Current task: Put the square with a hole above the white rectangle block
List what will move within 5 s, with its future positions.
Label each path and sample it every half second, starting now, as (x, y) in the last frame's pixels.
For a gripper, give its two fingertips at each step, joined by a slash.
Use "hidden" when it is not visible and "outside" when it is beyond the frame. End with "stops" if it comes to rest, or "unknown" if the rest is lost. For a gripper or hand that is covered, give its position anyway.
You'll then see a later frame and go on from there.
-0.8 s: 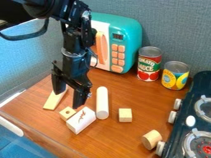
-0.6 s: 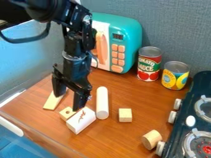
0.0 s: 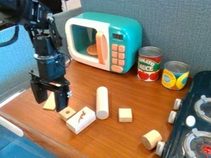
black robot gripper: (42, 102)/(61, 110) (42, 102)/(60, 113) (42, 104)/(59, 116) (42, 106)/(59, 116) (45, 103)/(64, 109) (48, 107)/(67, 113) (55, 105)/(73, 116) (55, 106)/(74, 117) (53, 108)/(71, 118) (54, 108)/(70, 117) (58, 107)/(70, 114)

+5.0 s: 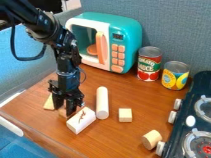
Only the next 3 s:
wooden square block with a hole: (67, 111) (66, 104) (68, 91) (74, 103) (80, 114) (75, 114) (78, 115)
black robot gripper: (58, 107)/(70, 114) (58, 101)/(70, 108) (59, 88)/(72, 96) (66, 98)/(77, 107) (72, 107)/(83, 117) (67, 109)/(78, 119) (70, 110)/(81, 120)

